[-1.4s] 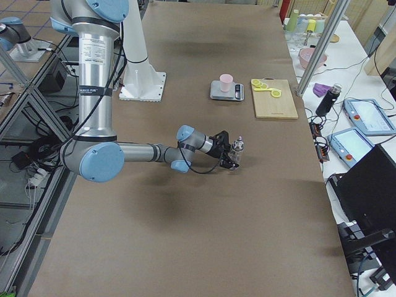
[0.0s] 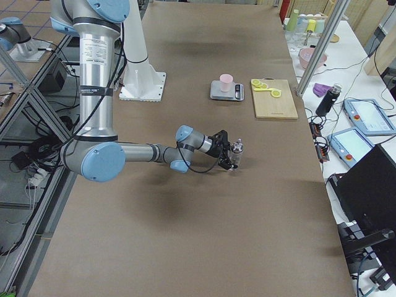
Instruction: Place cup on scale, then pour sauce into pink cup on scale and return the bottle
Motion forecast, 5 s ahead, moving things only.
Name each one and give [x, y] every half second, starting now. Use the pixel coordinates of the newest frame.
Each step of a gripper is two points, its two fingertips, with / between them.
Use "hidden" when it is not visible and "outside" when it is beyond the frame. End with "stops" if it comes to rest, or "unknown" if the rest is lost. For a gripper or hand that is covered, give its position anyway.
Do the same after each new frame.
robot's right gripper: [237, 153]/[237, 167] [231, 151]/[232, 165] [219, 146]/[220, 161] [211, 148]/[211, 163] [218, 162]/[220, 178] [238, 181]/[243, 199] [252, 182]/[257, 201] [247, 170]/[250, 190] [216, 179]/[215, 199] [210, 182]/[209, 202] [212, 177]/[211, 198]

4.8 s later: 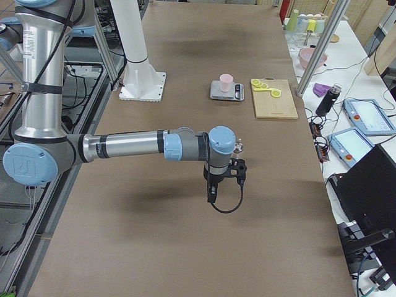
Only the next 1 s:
robot's right gripper: [210, 181]/[209, 201] [212, 174]/[212, 194] [211, 172]/[211, 192]

